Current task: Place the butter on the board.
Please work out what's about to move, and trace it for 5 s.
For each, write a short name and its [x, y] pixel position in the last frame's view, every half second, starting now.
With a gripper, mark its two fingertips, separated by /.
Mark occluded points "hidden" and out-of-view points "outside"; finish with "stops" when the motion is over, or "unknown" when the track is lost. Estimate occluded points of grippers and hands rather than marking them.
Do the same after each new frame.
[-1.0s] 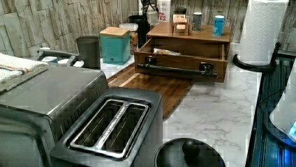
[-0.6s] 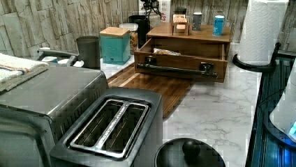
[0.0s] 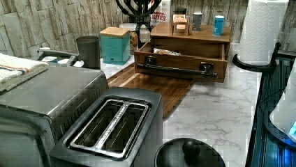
pale butter block: [145, 34] [148, 56] [145, 74] [139, 82] [142, 89] hidden hidden hidden hidden hidden hidden
black robot gripper: [139, 35]/[151, 32] [142, 57]/[153, 52] [138, 76]/[151, 71] [133, 83]/[145, 80] [135, 90]/[148, 88] [138, 94]/[155, 94] [132, 93]/[160, 94] [130, 93]/[162, 94] stops

